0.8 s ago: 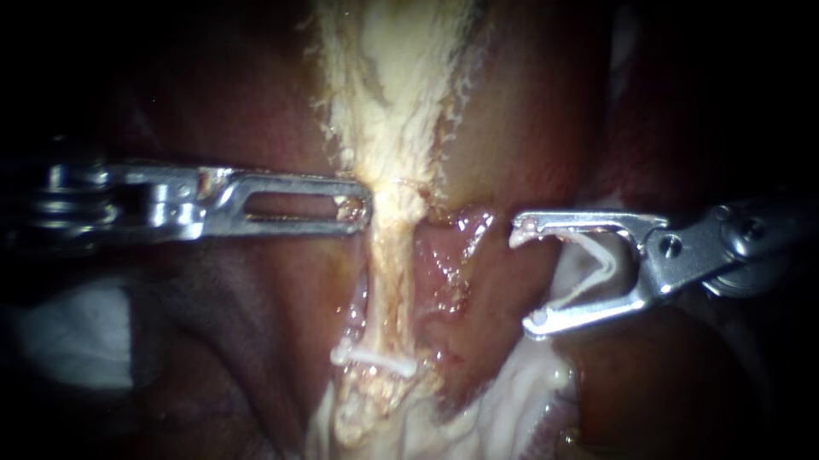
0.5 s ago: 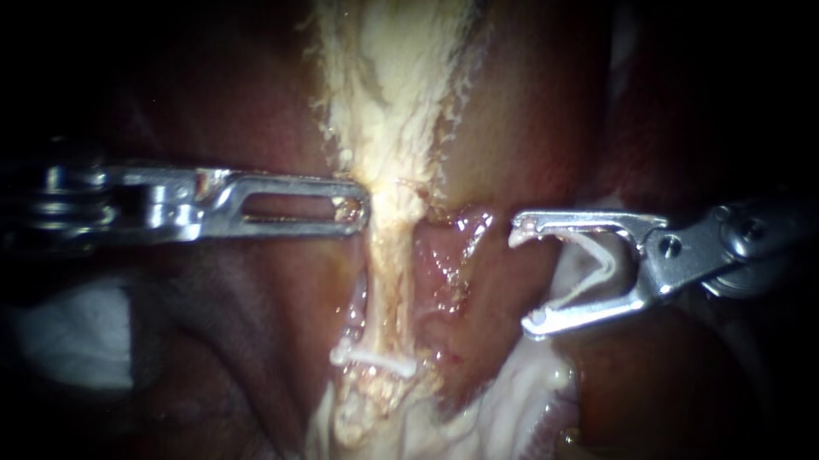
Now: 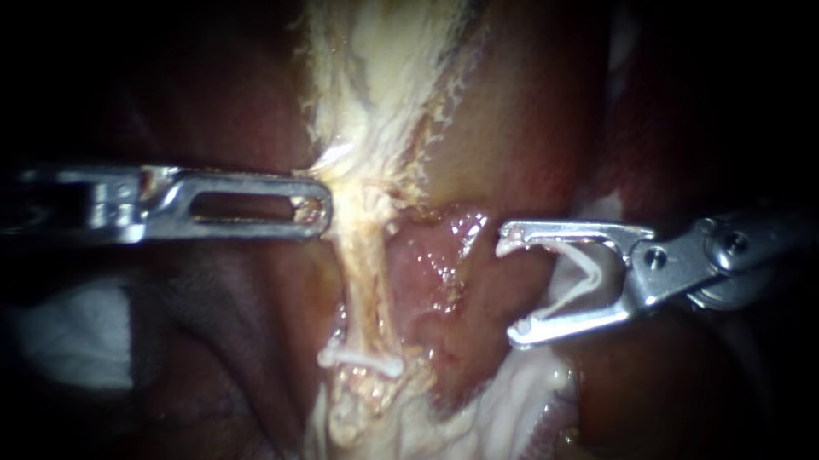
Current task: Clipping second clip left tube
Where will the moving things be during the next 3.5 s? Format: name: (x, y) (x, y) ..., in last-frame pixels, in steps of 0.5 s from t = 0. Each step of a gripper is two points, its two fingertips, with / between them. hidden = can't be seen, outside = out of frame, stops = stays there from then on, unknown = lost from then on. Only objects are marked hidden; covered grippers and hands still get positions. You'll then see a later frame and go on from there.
white surgical clip: (558, 281) (512, 321) (465, 330) (417, 338) (382, 346) (365, 352) (347, 358) (337, 362)
pale gallbladder with tubes: (377, 148) (358, 148) (355, 148) stops
left gripper: (330, 211)/(324, 202) (299, 208)/(293, 199) (296, 208)/(290, 199) stops
right gripper: (500, 244)/(512, 337) (454, 289)/(467, 379) (411, 297)/(421, 384) (368, 304)/(376, 389) (334, 312)/(341, 395) (315, 320)/(322, 401) (297, 328)/(304, 408) (285, 332)/(293, 411)

